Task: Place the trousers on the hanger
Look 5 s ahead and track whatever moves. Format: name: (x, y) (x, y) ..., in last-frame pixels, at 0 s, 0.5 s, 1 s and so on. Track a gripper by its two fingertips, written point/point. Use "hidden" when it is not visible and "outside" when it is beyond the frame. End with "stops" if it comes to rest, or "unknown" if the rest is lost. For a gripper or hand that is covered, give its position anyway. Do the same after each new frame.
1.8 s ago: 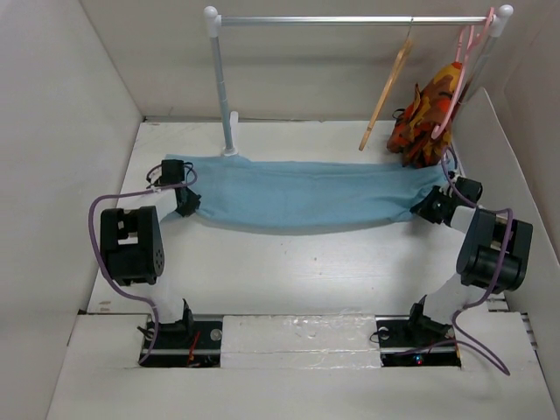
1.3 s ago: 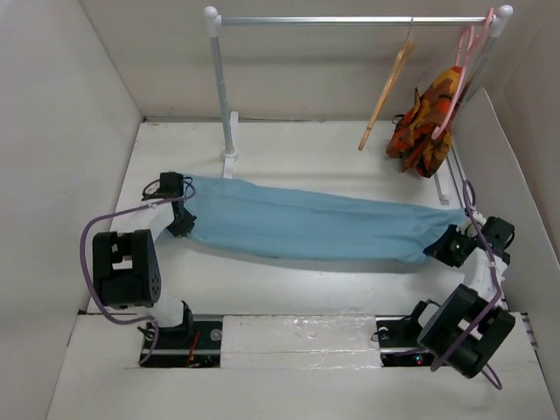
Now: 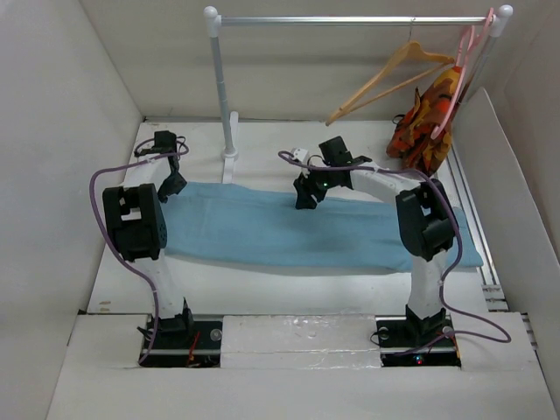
wooden hanger: (393, 76) (386, 83) (401, 90) (386, 87) (387, 84) (389, 82) (390, 80) (391, 84) stops
robot's left gripper: (165, 201)/(175, 193) (156, 206)/(168, 197) (161, 199)/(171, 190) (164, 195)/(168, 191) (163, 195)/(164, 194) (151, 178)/(152, 177) (164, 194)/(170, 188) (167, 196)/(168, 194) (158, 189)/(159, 188) (160, 182)/(161, 180) (165, 179)/(166, 178)
robot's right gripper: (296, 206)/(302, 196) (293, 218)/(296, 209) (292, 221)/(296, 212) (292, 220)/(295, 213) (294, 217)/(294, 217) (297, 207)/(297, 207) (297, 203)/(297, 203) (297, 204)/(297, 204) (302, 208)/(302, 208) (300, 200)/(300, 200) (303, 194)/(303, 194)

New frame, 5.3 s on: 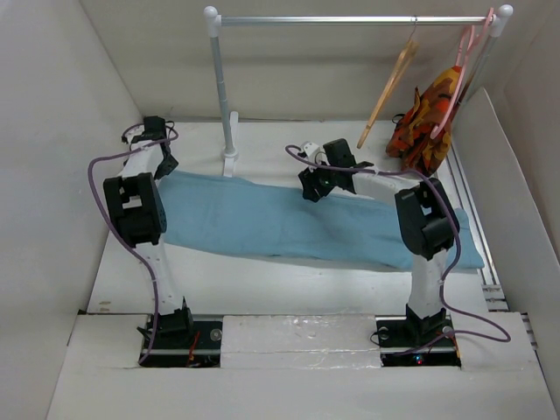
light blue trousers: (302, 223) (302, 224) (297, 232) (293, 238) (293, 238) (293, 238) (292, 236) (299, 234) (332, 238) (327, 244) (287, 247)
robot's left gripper: (150, 187)/(167, 174) (258, 207)/(271, 204) (241, 237)/(252, 232) (244, 218)/(255, 214) (280, 231)/(282, 231) (286, 234)/(288, 234) (279, 253)/(281, 253) (283, 258)/(285, 259) (326, 278)/(327, 279) (340, 286)/(343, 287) (175, 138)/(180, 134)
robot's right gripper: (304, 197)/(312, 188) (329, 196)/(329, 195) (342, 249)/(342, 249) (362, 210)/(382, 208) (440, 246)/(461, 270) (443, 265)/(457, 292) (453, 250)/(459, 260) (463, 208)/(463, 208) (486, 171)/(486, 171) (419, 161)/(419, 161) (247, 184)/(250, 181)

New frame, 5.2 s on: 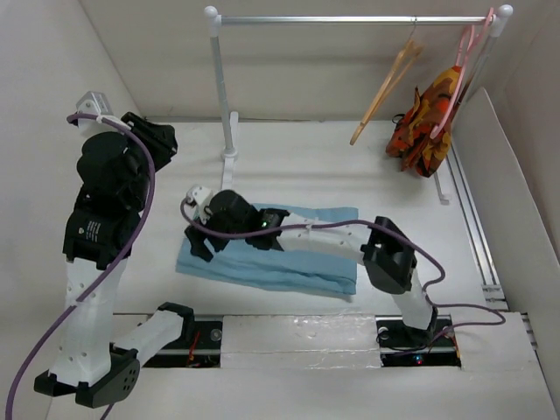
wooden hanger: (388, 85) (389, 85) (389, 85) (389, 85) (389, 85) (390, 80) (385, 64) (369, 62) (357, 80) (345, 105) (344, 149)
robot's left gripper: (162, 132)/(170, 126) (226, 219)/(234, 214) (211, 238)/(215, 233) (227, 186)/(228, 185) (259, 165)/(267, 164) (254, 184)/(267, 183) (260, 185)/(271, 184) (271, 152)/(285, 151) (287, 138)/(301, 137) (314, 126)/(331, 125) (331, 140)/(338, 139)
robot's right gripper: (193, 247)/(207, 229) (285, 251)/(285, 251) (340, 275)/(340, 275) (346, 213)/(369, 202) (373, 92)/(404, 87) (359, 111)/(378, 112) (361, 110)/(365, 111) (364, 103)/(369, 102) (362, 115)/(365, 114) (346, 148)/(349, 147) (340, 186)/(344, 185)

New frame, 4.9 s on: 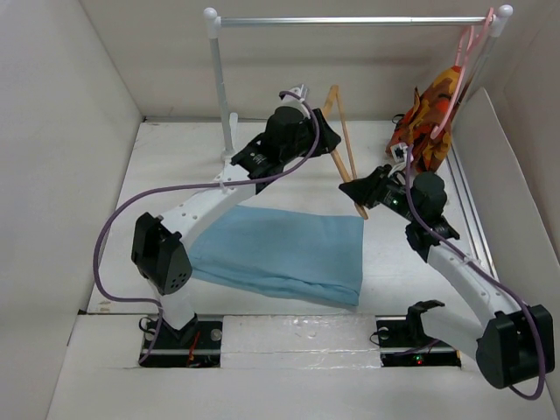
light blue trousers: (275, 254) (275, 254) (275, 254) (275, 254) (278, 252) (290, 245) (306, 241) (310, 239) (310, 238) (309, 235) (309, 219)
wooden hanger: (339, 146) (367, 173) (368, 232) (361, 249) (357, 250) (344, 247) (317, 242) (302, 241) (297, 238) (297, 228) (301, 198)
robot's left gripper: (328, 140)/(340, 138) (357, 176)/(360, 175) (363, 224)/(366, 224) (353, 242)/(356, 241) (353, 245)/(356, 244) (341, 242)/(344, 241) (305, 236)/(308, 236) (297, 234)/(300, 234) (294, 234)/(298, 234) (295, 215)/(299, 215) (298, 172)/(302, 172)
robot's right gripper: (340, 184)/(343, 183) (351, 219)/(365, 214) (374, 235)/(374, 235) (358, 250)/(365, 248) (353, 254)/(357, 253) (368, 235)/(368, 235) (387, 224)/(387, 224) (388, 224)/(388, 224) (388, 224)/(388, 224) (384, 217)/(402, 214) (322, 201)/(336, 182)

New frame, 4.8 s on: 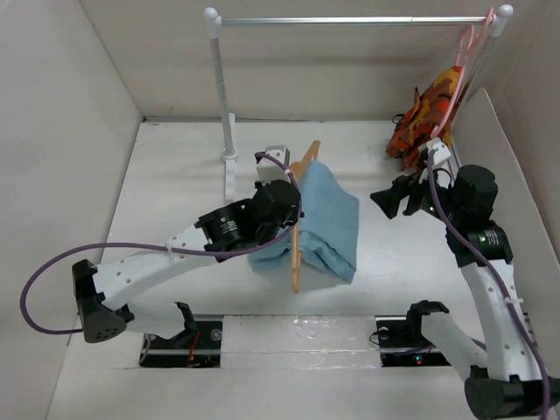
light blue trousers: (308, 223) (309, 214) (310, 199) (311, 187) (320, 183) (351, 135) (354, 121) (354, 122) (345, 129) (346, 127) (357, 118)
wooden hanger: (299, 206) (302, 190) (303, 177) (305, 168) (315, 158) (349, 100) (355, 82) (353, 84) (355, 91) (363, 89) (371, 83)
robot's left gripper: (295, 193)/(299, 193) (301, 166)/(305, 166) (300, 166)/(304, 166) (299, 157)/(306, 158) (282, 132)/(306, 130) (264, 173)/(285, 171) (250, 185)/(270, 182) (257, 189)/(276, 186) (272, 193)/(299, 192) (285, 170)/(312, 166) (249, 208)/(275, 203)
robot's right gripper: (371, 194)/(391, 182) (291, 205)/(304, 188) (279, 207)/(285, 202) (282, 197)/(285, 196) (294, 180)/(297, 180) (331, 102)/(333, 104) (334, 90)/(336, 93) (334, 82)/(335, 85) (336, 94)/(341, 98) (363, 87)/(383, 91) (393, 170)/(424, 159)

